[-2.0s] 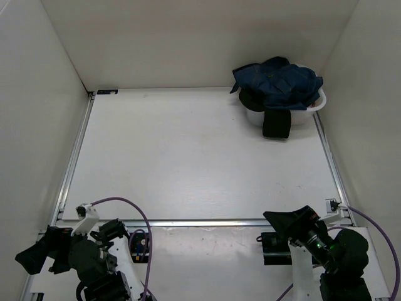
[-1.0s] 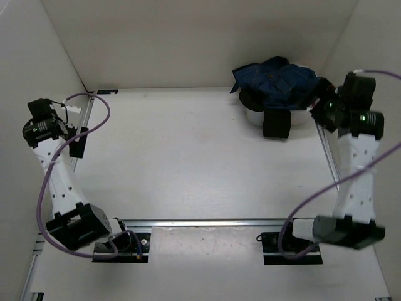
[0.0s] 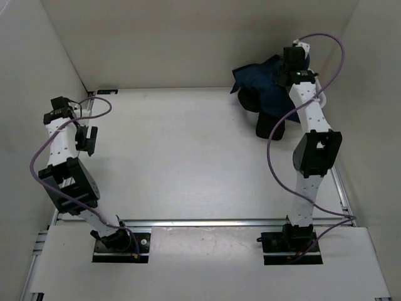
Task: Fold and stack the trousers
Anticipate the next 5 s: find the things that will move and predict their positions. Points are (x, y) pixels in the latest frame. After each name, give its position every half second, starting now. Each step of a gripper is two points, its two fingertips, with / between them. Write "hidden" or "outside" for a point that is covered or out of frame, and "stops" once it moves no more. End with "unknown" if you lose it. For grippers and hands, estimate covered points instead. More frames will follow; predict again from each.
dark blue jeans: (273, 86) (267, 63) (189, 123) (184, 162) (184, 173) (208, 185) (208, 186) (198, 182) (166, 172) (162, 170) (180, 170)
robot's left gripper: (68, 152)/(90, 154) (63, 149)/(86, 153) (58, 154)/(83, 156) (66, 157)/(90, 160) (111, 180)/(129, 184) (135, 170)/(151, 179) (164, 160)/(177, 167) (171, 164)/(171, 164) (123, 151)/(124, 151) (121, 166)/(122, 166) (96, 166)/(97, 166)
robot's right gripper: (283, 80)/(283, 80) (274, 46)/(274, 46) (189, 105)/(190, 104) (202, 132)/(220, 127) (187, 198)/(196, 190) (237, 194)/(254, 188) (204, 161)/(221, 158) (217, 168)/(233, 170) (219, 178)/(238, 181) (180, 178)/(193, 178) (240, 150)/(240, 150)

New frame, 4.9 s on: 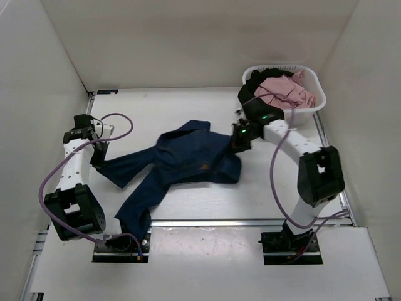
dark blue jeans: (174, 169) (210, 176) (210, 160) (211, 160) (212, 164) (210, 165) (207, 166) (206, 166) (207, 157) (214, 138) (223, 176)
robot's left gripper: (99, 167)/(100, 167) (85, 167)/(86, 168) (39, 153)/(40, 153) (51, 173)/(52, 173) (42, 168)/(43, 168) (45, 166)/(46, 167) (52, 170)/(53, 170) (54, 173)/(55, 173) (49, 153)/(50, 153) (37, 123)/(38, 123) (71, 189)/(72, 189)
robot's right gripper: (228, 153)/(228, 153) (282, 154)/(282, 154) (303, 135)/(303, 135) (292, 124)/(292, 124) (301, 132)/(301, 132) (276, 119)/(290, 118) (278, 154)/(300, 162) (271, 180)/(280, 187) (283, 149)/(283, 149) (313, 126)/(313, 126) (310, 184)/(310, 184)

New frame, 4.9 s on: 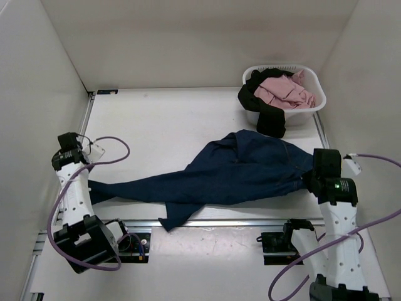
dark blue jeans: (224, 176) (221, 175) (224, 180) (225, 180) (223, 178) (220, 168) (219, 160) (219, 155) stops
robot's left gripper: (70, 183)/(71, 184) (58, 164)/(60, 165) (82, 139)/(83, 140) (89, 146)/(90, 147) (86, 149)/(87, 150) (83, 152)/(84, 153) (80, 177)/(81, 178) (65, 183)/(66, 184) (61, 172)/(62, 173) (67, 164)/(68, 165) (70, 162)/(71, 163)
robot's right gripper: (309, 180)/(309, 180) (317, 191)/(317, 191) (275, 141)/(296, 151) (203, 143)/(222, 145) (211, 154)/(211, 154) (211, 114)/(211, 114) (214, 101)/(214, 101) (216, 80)/(218, 82) (214, 120)/(232, 127) (242, 205)/(262, 215) (250, 200)/(261, 218)

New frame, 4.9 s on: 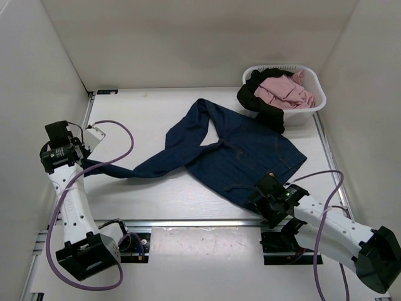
dark blue jeans: (221, 154) (222, 156) (222, 160) (221, 166) (221, 172) (213, 170) (222, 176) (224, 180) (225, 181) (225, 182) (225, 173)
robot's left gripper: (69, 163)/(70, 163) (69, 161)/(70, 162) (62, 158)/(63, 158) (35, 158)/(36, 158) (55, 185)/(55, 186) (51, 154)/(52, 155) (66, 178)/(66, 179) (61, 143)/(62, 143) (80, 162)/(81, 163) (78, 160)/(79, 161) (83, 149)/(84, 150)
robot's right gripper: (248, 203)/(261, 221) (261, 211)/(261, 211) (289, 192)/(289, 192) (293, 175)/(293, 175) (311, 188)/(311, 188) (317, 180)/(317, 180) (317, 191)/(317, 191) (293, 161)/(313, 175) (195, 160)/(213, 153) (189, 165)/(205, 161) (190, 146)/(190, 146)

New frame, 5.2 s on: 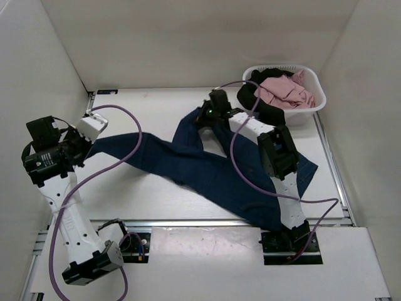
dark blue jeans: (226, 169) (221, 161) (222, 163) (222, 163) (222, 163) (222, 165) (219, 163) (224, 166) (229, 167) stops
robot's left gripper: (85, 148)/(86, 149) (78, 157)/(79, 158) (68, 171)/(69, 171) (71, 173)/(71, 174) (72, 170)/(73, 171) (75, 174)/(76, 175) (75, 176)/(76, 177) (75, 188)/(76, 188) (72, 173)/(73, 173) (76, 168)/(77, 169) (79, 188)/(79, 188)
robot's right gripper: (191, 122)/(191, 122) (196, 99)/(196, 99) (207, 81)/(207, 85) (193, 108)/(209, 117) (239, 195)/(256, 209) (246, 203)/(257, 219) (269, 198)/(269, 198) (299, 202)/(299, 202) (301, 204)/(301, 204) stops

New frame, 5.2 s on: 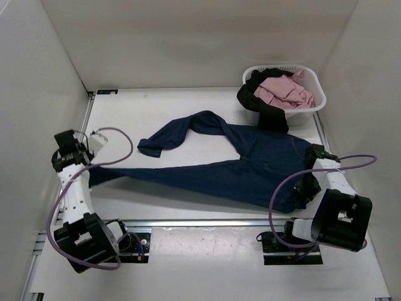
dark blue jeans: (228, 164) (223, 168) (222, 171) (221, 174) (221, 175) (221, 176) (221, 176) (221, 176) (218, 176) stops
robot's left gripper: (73, 164)/(74, 165) (84, 175)/(85, 175) (82, 201)/(85, 204) (64, 182)/(83, 194) (81, 198)/(97, 205) (67, 182)/(85, 188) (129, 136)/(142, 147) (144, 145)/(145, 145) (118, 114)/(119, 115) (112, 150)/(124, 160) (106, 126)/(120, 132)
robot's right gripper: (301, 202)/(301, 202) (300, 202)/(300, 202) (302, 202)/(302, 202) (311, 183)/(326, 198) (294, 198)/(302, 206) (291, 201)/(300, 213) (307, 141)/(317, 155) (306, 151)/(313, 164) (307, 162)/(307, 162) stops

